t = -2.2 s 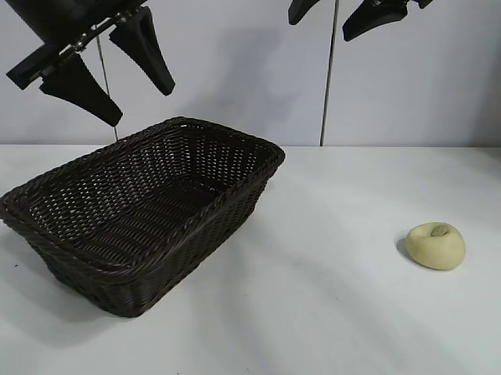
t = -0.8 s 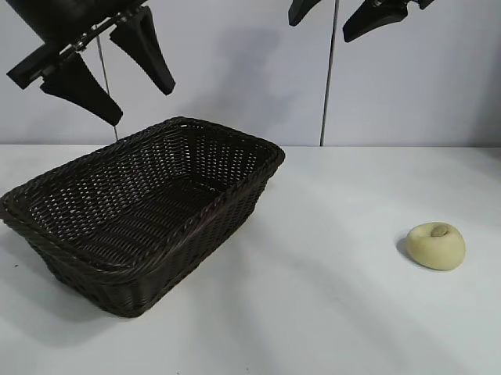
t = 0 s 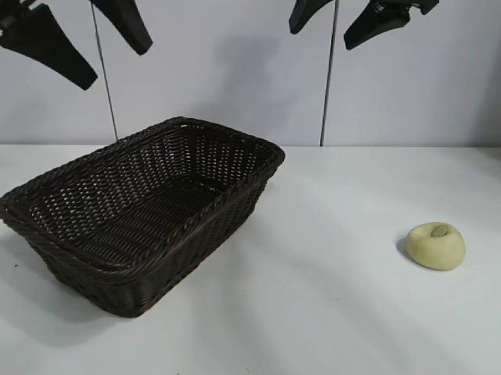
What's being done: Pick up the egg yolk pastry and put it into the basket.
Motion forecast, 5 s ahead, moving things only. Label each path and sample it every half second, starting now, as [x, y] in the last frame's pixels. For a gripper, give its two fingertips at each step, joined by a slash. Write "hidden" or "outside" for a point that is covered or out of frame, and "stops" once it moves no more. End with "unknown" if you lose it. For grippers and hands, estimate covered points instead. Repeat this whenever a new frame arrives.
dark wicker basket: [143, 214] [143, 214] [143, 214] [143, 214] [143, 214] [143, 214] [144, 214] [152, 213] [183, 203] [210, 190] [221, 209]
left gripper: [88, 87]/[145, 52] [43, 112]/[106, 74] [16, 161]/[82, 120] [0, 198]/[62, 158] [3, 243]/[65, 200] [11, 283]/[69, 235] [26, 280]/[74, 237] [50, 259]/[63, 238] [63, 224]/[76, 211] [78, 183]/[98, 188] [96, 176]/[118, 189]
right gripper: [294, 33]/[348, 48] [294, 36]/[349, 52] [294, 38]/[349, 53] [294, 38]/[349, 54] [295, 39]/[350, 55] [296, 42]/[351, 57] [297, 43]/[352, 58] [297, 44]/[352, 58] stops

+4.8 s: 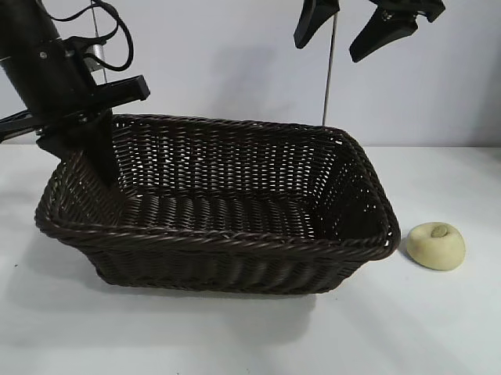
dark wicker basket: [218, 205] [229, 217] [230, 224] stops
left gripper: [88, 173]/[112, 186] [110, 180]/[131, 195] [108, 190]/[142, 200] [88, 174]/[143, 170] [88, 136]/[138, 120] [105, 126]/[154, 104] [117, 136]/[165, 111] [129, 146]/[176, 118] stops
right gripper: [298, 48]/[354, 61] [298, 48]/[354, 61] [298, 48]/[354, 62] [299, 49]/[354, 62] [299, 50]/[355, 63] [299, 50]/[355, 63] [299, 50]/[355, 64] [300, 51]/[355, 64] [348, 70]/[407, 80] [404, 91]/[465, 97] [416, 149]/[477, 151]

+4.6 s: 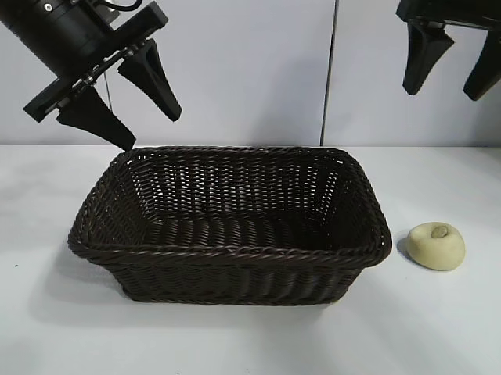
pale yellow egg yolk pastry: [435, 246] [435, 246] [435, 246] [435, 208] [435, 157] [434, 107] [373, 111] [292, 139] [269, 170] [267, 208] [269, 229]
right gripper: [410, 94]/[472, 99] [417, 157]/[478, 159] [424, 220]/[484, 218] [429, 200]/[476, 196] [433, 154]/[463, 148] [437, 107]/[450, 100] [375, 112]/[388, 103] [294, 140]/[308, 128] [271, 166]/[287, 155] [260, 162]/[299, 160] [274, 135]/[335, 136]

